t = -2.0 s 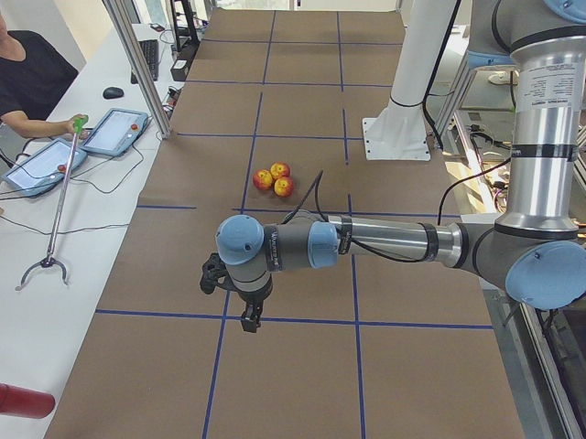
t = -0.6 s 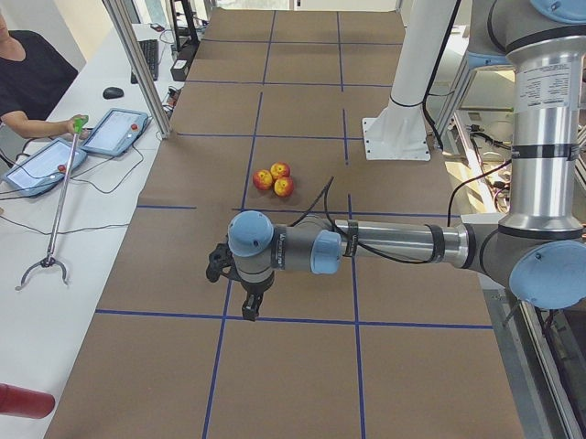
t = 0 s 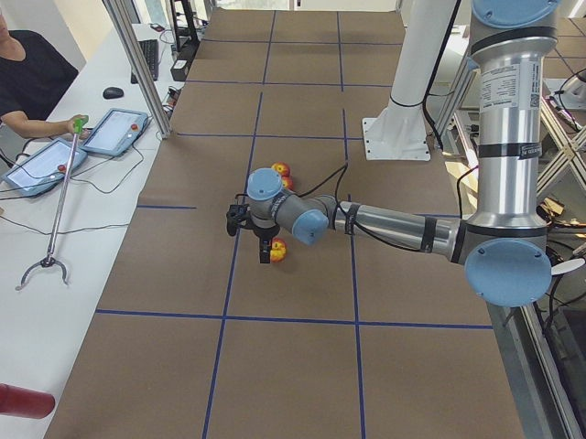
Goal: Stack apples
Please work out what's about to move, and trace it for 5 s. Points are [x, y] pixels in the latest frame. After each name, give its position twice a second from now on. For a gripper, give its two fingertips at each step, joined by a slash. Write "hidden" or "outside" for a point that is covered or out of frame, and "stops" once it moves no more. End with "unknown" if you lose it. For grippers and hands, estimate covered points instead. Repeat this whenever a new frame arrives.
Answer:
red-yellow apple: [276, 250] [276, 250] [276, 250] [276, 250] [273, 230] [271, 209] [272, 193] [274, 179] [277, 167] stops
robot gripper: [265, 262]/[267, 248] [270, 257]/[273, 243] [271, 258]/[274, 244] [271, 260]/[274, 247] [270, 241]/[272, 228] [269, 220]/[271, 207] [270, 203]/[272, 191] [274, 190]/[275, 178] [276, 177]/[277, 166] stops

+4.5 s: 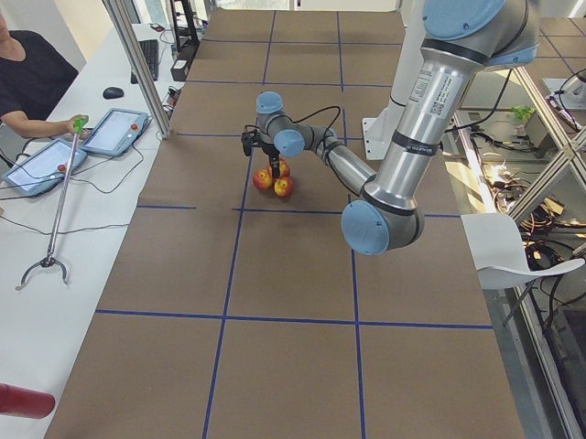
robot gripper: [276, 177]/[277, 166] [275, 178]/[276, 166] [275, 179]/[276, 166] [268, 177]/[270, 165] [257, 192]/[259, 181] [249, 247]/[253, 234] [241, 302]/[247, 288] [242, 333]/[248, 319] [253, 342]/[256, 329] stops

